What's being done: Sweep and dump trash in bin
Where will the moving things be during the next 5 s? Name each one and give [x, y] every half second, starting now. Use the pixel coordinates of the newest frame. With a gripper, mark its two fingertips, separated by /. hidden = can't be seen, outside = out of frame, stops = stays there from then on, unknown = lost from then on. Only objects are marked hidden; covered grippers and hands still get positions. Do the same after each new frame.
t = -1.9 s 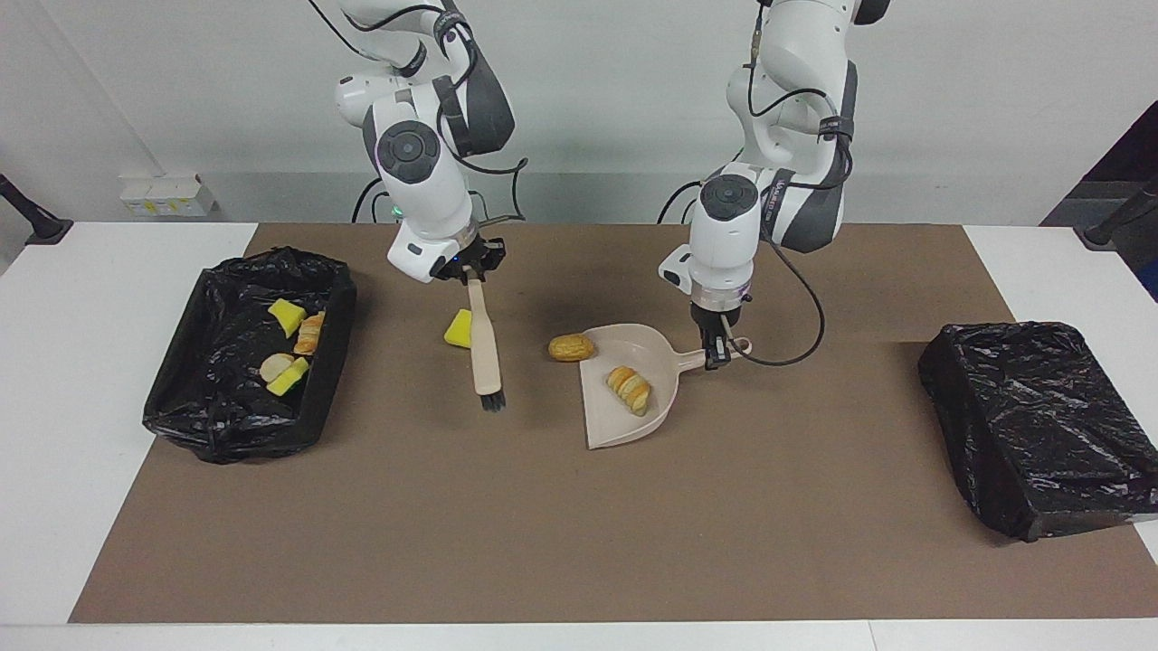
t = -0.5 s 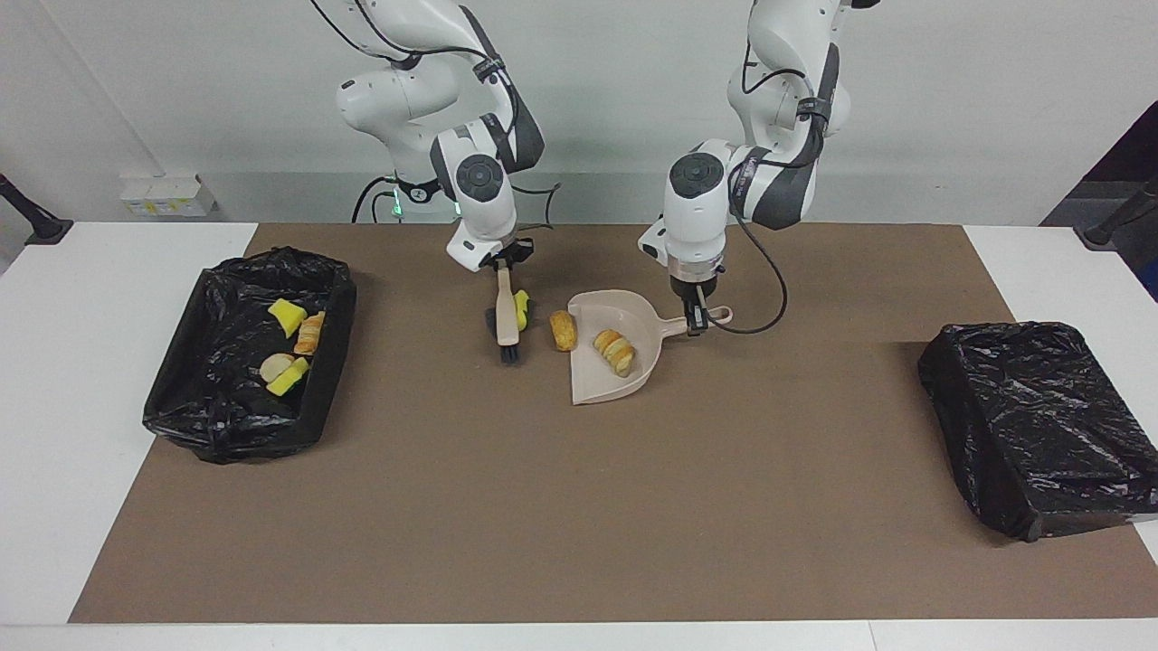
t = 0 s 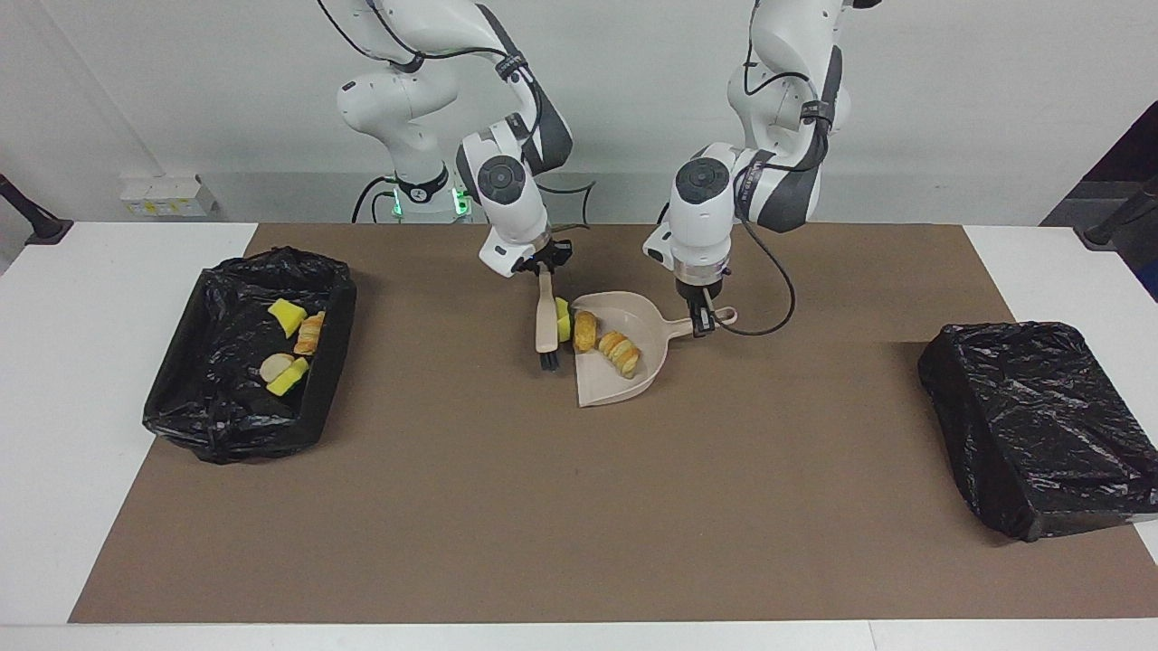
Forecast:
beige hand brush: [546, 315] [546, 297] [518, 309] [570, 314] [602, 310] [551, 292] [454, 279] [400, 281] [408, 282] [488, 273] [586, 262]
beige dustpan: [626, 345] [626, 345] [631, 349] [631, 349] [632, 350] [632, 352] [627, 349] [619, 348] [657, 359] [777, 365] [917, 368]
yellow-green sponge: [561, 320] [575, 317] [576, 322] [593, 314] [624, 309] [600, 319] [585, 321] [579, 318] [614, 325] [725, 332] [854, 337]
brown oval bread roll: [584, 331] [593, 333] [599, 337] [607, 338] [635, 337] [627, 340] [621, 338] [613, 337] [650, 347] [767, 350] [903, 351]
striped croissant: [621, 353] [628, 356] [633, 360] [636, 360] [645, 363] [642, 367] [637, 366] [629, 365] [668, 377] [793, 383] [940, 386]
robot's left gripper: [695, 324]/[699, 336] [696, 324]/[699, 337] [701, 325]/[705, 339] [701, 325]/[705, 338] [703, 326]/[707, 339] [703, 329]/[707, 342] [699, 330]/[702, 343] [691, 332]/[694, 345] [729, 344]/[734, 357] [859, 355]/[869, 368] [995, 335]/[1011, 348]
robot's right gripper: [539, 274]/[551, 272] [532, 253]/[545, 251] [487, 267]/[499, 265] [564, 271]/[576, 269] [591, 269]/[603, 266] [535, 248]/[549, 245] [438, 224]/[454, 221] [390, 226]/[405, 223] [398, 225]/[412, 223] [485, 211]/[498, 210] [583, 210]/[595, 209]

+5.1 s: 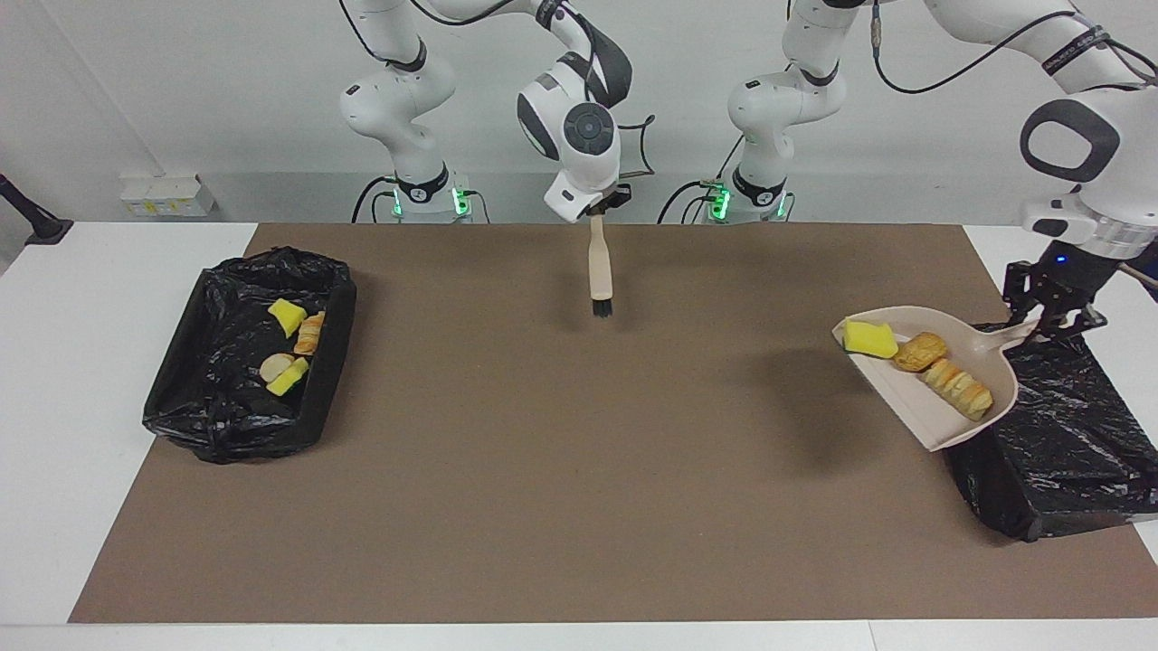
beige hand brush: [599, 260] [604, 273] [596, 278] stops
beige dustpan: [935, 369] [1062, 360] [1100, 373] [1126, 380] [1137, 377] [1148, 369] [1156, 354] [1116, 355] [939, 382] [780, 405] [677, 422]
yellow-green sponge: [870, 338] [985, 331] [1017, 345] [1032, 364] [1025, 379] [1030, 374] [1030, 374] [1030, 374] hidden [1030, 374] [1030, 374]
brown oval bread roll: [921, 351] [1039, 338] [1079, 349] [1078, 354] [1028, 346] [1022, 340] [1022, 340] [1022, 340] hidden [1022, 340] [1022, 340]
striped croissant: [959, 387] [1087, 376] [1128, 388] [1132, 397] [1074, 403] [1031, 409] [1031, 409] [1031, 409] hidden [1031, 409] [1031, 409]
robot's left gripper: [1014, 332]/[1030, 346] [1144, 315]/outside outside outside outside outside outside outside [1054, 344]/[1061, 361] [845, 347]/[859, 360] [708, 344]/[725, 351]
robot's right gripper: [590, 212]/[602, 211] [594, 229]/[606, 228] [580, 237]/[592, 236] [579, 239]/[591, 238] [575, 240]/[599, 239] [560, 260]/[606, 257] [492, 296]/[546, 293] [449, 303]/[506, 301] [370, 272]/[432, 271] [307, 253]/[372, 253] [257, 221]/[324, 221]

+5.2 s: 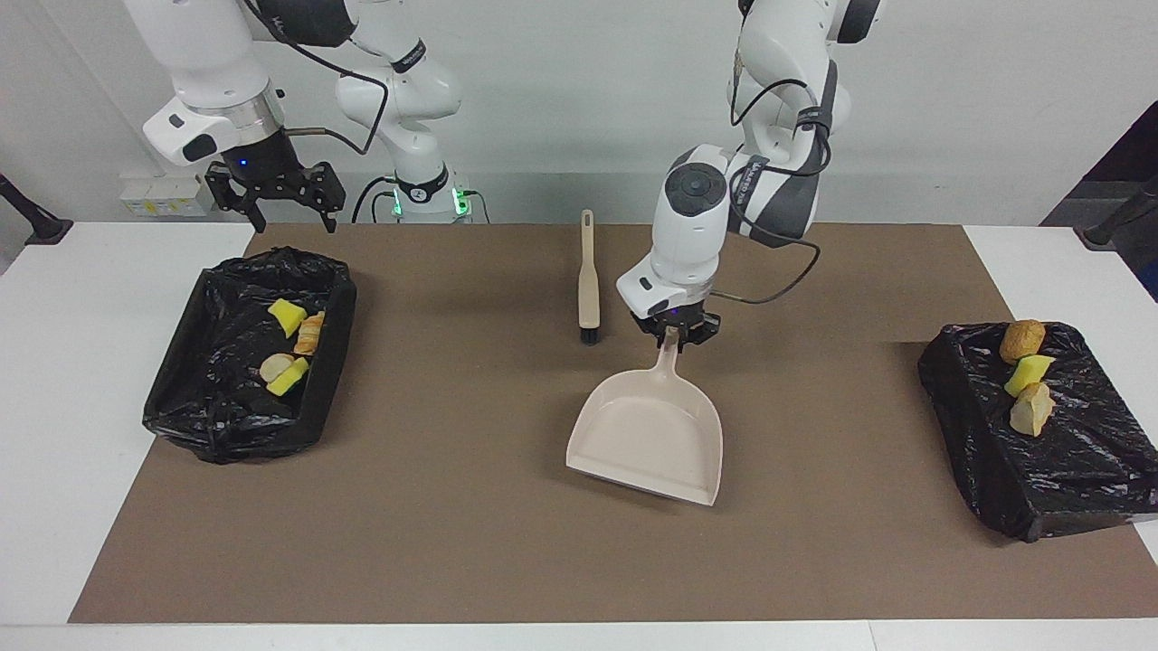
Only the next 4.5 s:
beige dustpan: [650, 427] [631, 417] [613, 407] [603, 404] stops
robot's left gripper: [664, 346]/[681, 350] [621, 344]/[637, 345] [598, 336]/[614, 336] [591, 334]/[606, 334] [591, 337]/[634, 337] [671, 342]/[725, 345] [801, 314]/[866, 322] [896, 284]/[965, 294] [902, 257]/[969, 269] [900, 253]/[967, 265]
robot's right gripper: [264, 229]/[329, 229] [255, 238]/[320, 240] [256, 236]/[321, 237] [273, 205]/[337, 203] stops

